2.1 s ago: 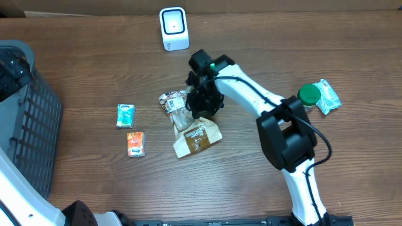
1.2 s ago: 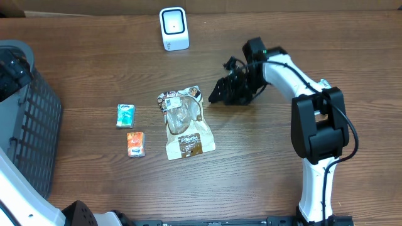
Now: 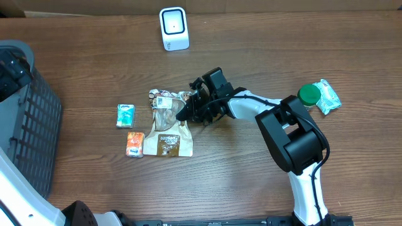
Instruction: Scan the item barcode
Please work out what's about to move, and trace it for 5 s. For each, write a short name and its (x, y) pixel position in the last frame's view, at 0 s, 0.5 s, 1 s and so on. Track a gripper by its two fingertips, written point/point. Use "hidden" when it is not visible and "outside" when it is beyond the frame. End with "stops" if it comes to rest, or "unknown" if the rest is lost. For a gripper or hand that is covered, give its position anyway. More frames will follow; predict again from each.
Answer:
beige and brown snack pouch: (169, 124) (178, 108) (187, 108) (196, 108) (201, 110) (207, 114) (212, 117) (215, 117) stops
robot's left gripper: outside/(21, 69) outside/(21, 69) outside/(21, 69) outside/(21, 69) outside/(21, 69) outside/(21, 69) outside/(21, 69) (12, 88)/(37, 65) (145, 78)/(145, 78) (195, 109)/(195, 109) (198, 122)/(198, 122)
robot's right gripper: (180, 118)/(180, 118) (185, 99)/(185, 99) (195, 92)/(195, 92) (197, 97)/(197, 97) (213, 96)/(213, 96) (209, 91)/(209, 91) (220, 102)/(220, 102) (224, 105)/(224, 105) (225, 100)/(225, 100) (224, 101)/(225, 101) (224, 104)/(227, 105)

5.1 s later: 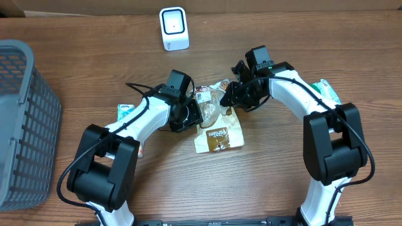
beige and brown snack pouch: (217, 117) (216, 119) (212, 121) (208, 121) (208, 120) (206, 104) (211, 102) (218, 81) (203, 42) (191, 15) (191, 20)
robot's left gripper: (197, 122)/(197, 122) (197, 122)/(197, 122) (198, 122)/(198, 122) (196, 123)/(196, 123) (134, 93)/(134, 93) (80, 95)/(83, 94) (57, 105)/(88, 88) stops
robot's right gripper: (222, 105)/(230, 106) (233, 113)/(242, 115) (212, 118)/(220, 120) (210, 121)/(210, 121) (212, 120)/(213, 120) (210, 104)/(210, 104) (216, 103)/(216, 103) (220, 82)/(220, 82) (200, 20)/(200, 20) (196, 17)/(196, 17) (198, 24)/(198, 24)

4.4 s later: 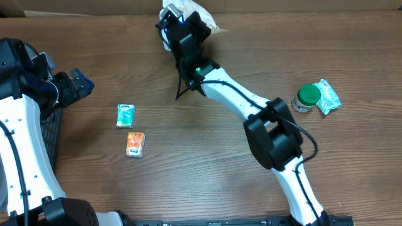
beige and brown snack pouch: (191, 14) (191, 19) (190, 24) (197, 20) (227, 47) (258, 94) (285, 110) (308, 105) (297, 108) stops
green-lidded jar: (307, 98) (307, 98) (307, 98) (307, 98) hidden hidden hidden hidden hidden hidden (329, 92)
light teal crinkled packet: (327, 97) (327, 97) (327, 97) (327, 97) (327, 97) (327, 97) hidden (344, 94) stops
robot's right gripper: (197, 16)/(197, 16) (198, 24)/(198, 24) (197, 24)/(198, 24) (201, 20)/(201, 20) (225, 39)/(226, 39) (263, 99)/(263, 99) (292, 110)/(292, 110) (319, 100)/(319, 100) (311, 96)/(331, 95) (257, 88)/(285, 88) (207, 86)/(232, 86)

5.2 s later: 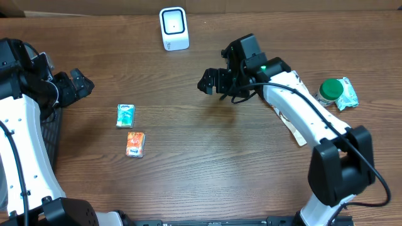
orange tissue pack: (135, 144) (135, 144) (135, 144) (135, 144) (134, 144) (137, 143) (174, 116) (207, 78) (220, 64) (221, 64) (217, 78)
robot's right gripper: (201, 89)/(226, 90) (162, 112)/(180, 110) (142, 138)/(155, 135) (142, 150)/(151, 148) (135, 153)/(144, 148) (145, 151)/(146, 151) (185, 124)/(185, 124) (214, 87)/(214, 87) (226, 76)/(226, 76) (226, 76)/(226, 76) (221, 98)/(221, 98)

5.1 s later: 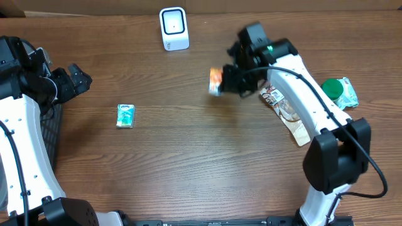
orange tissue pack: (216, 82) (192, 14) (179, 13) (177, 20) (177, 16) (212, 48) (248, 81) (277, 102) (284, 109) (276, 114) hidden
robot's right gripper: (222, 89)/(222, 89) (194, 12)/(194, 12) (188, 23)/(188, 23) (186, 26)/(186, 26) (188, 22)/(188, 22) (197, 32)/(197, 32) (248, 94)/(248, 94) (293, 109)/(293, 110) (277, 107)/(307, 115) (202, 75)/(227, 78) (131, 112)/(150, 104)

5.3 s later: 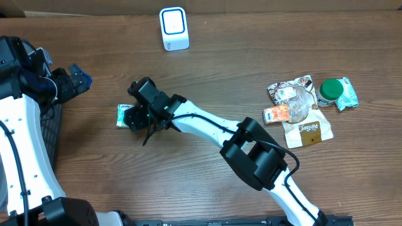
teal tissue pack: (126, 116) (126, 116) (135, 121) (179, 117) (192, 100) (194, 81) (199, 69) (207, 69) (209, 61) (188, 26) (176, 5)
robot's right gripper: (129, 122)/(146, 113) (128, 120)/(141, 113) (139, 125)/(139, 125) (189, 118)/(189, 118) (191, 112)/(191, 112) (203, 76)/(203, 76) (203, 75)/(203, 75) (210, 90)/(210, 90) (217, 53)/(217, 53) (186, 0)/(186, 0) (183, 19)/(183, 19)

